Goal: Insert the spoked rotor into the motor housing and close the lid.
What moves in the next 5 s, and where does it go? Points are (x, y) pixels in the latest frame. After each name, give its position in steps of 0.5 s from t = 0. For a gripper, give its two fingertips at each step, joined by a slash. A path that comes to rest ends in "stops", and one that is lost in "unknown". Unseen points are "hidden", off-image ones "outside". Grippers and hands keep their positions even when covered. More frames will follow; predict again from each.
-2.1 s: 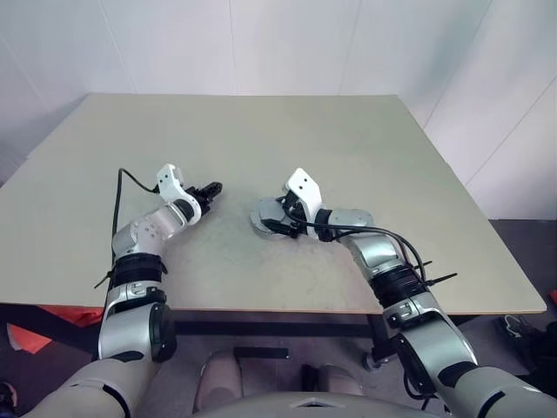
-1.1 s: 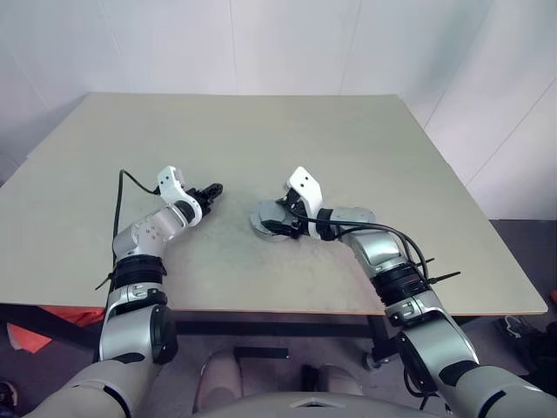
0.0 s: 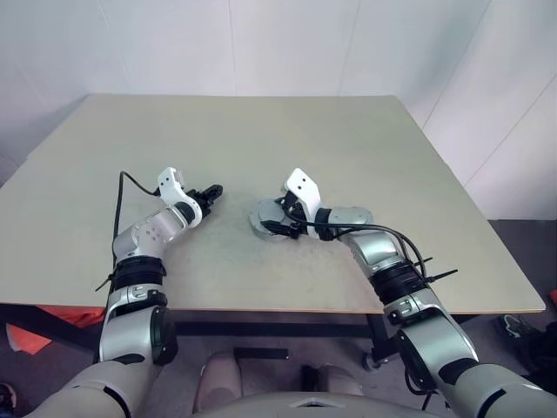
left gripper: (222, 186)/(219, 191) (224, 187)/(221, 192) (245, 172)/(243, 178) (258, 202)/(254, 207) (256, 207)/(253, 213) (252, 205)/(249, 211) (261, 208)/(258, 213) stops
right gripper: (260, 222)/(275, 201) (263, 224)/(277, 201) (262, 225)/(276, 202) (262, 225)/(276, 202) (263, 226)/(277, 203) (262, 225)/(279, 201) (262, 224)/(279, 201) (262, 224)/(280, 201) (266, 216)/(284, 195) (281, 196)/(298, 186) (282, 214)/(290, 222)

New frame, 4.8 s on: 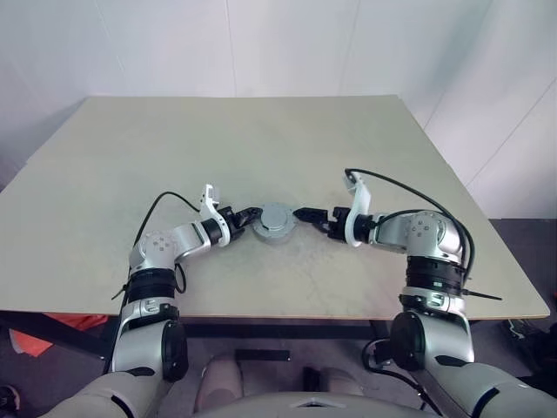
grey round motor housing: (274, 224) (272, 223) (272, 221) (279, 197) (265, 182) (245, 170) (246, 177) (247, 177) (235, 180) (201, 186) (168, 193)
grey round lid: (274, 219) (272, 218) (272, 215) (278, 192) (264, 177) (245, 164) (246, 171) (247, 171) (235, 174) (201, 181) (167, 189)
left gripper: (262, 210)/(259, 215) (259, 209)/(257, 214) (256, 208)/(252, 213) (239, 187)/(236, 193) (235, 170)/(238, 185) (234, 154)/(243, 180) (241, 156)/(243, 181) (241, 160)/(242, 181) (227, 165)/(229, 184) (193, 173)/(196, 190) (158, 180)/(164, 197)
right gripper: (292, 212)/(298, 218) (266, 215)/(277, 229) (267, 208)/(277, 223) (277, 184)/(283, 199) (265, 168)/(271, 185) (248, 154)/(254, 173) (246, 161)/(254, 180) (247, 160)/(255, 180) (251, 157)/(258, 175) (260, 151)/(266, 164) (269, 144)/(273, 152)

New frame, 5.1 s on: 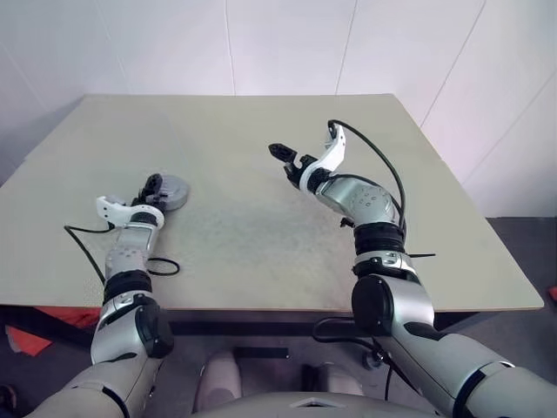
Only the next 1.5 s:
left gripper: (157, 174)/(163, 196) (111, 155)/(115, 169) (213, 168)/(240, 174) (236, 184)/(261, 198)
right gripper: (268, 145)/(272, 154) (268, 162)/(272, 168) (308, 171)/(330, 158) (329, 185)/(346, 169)

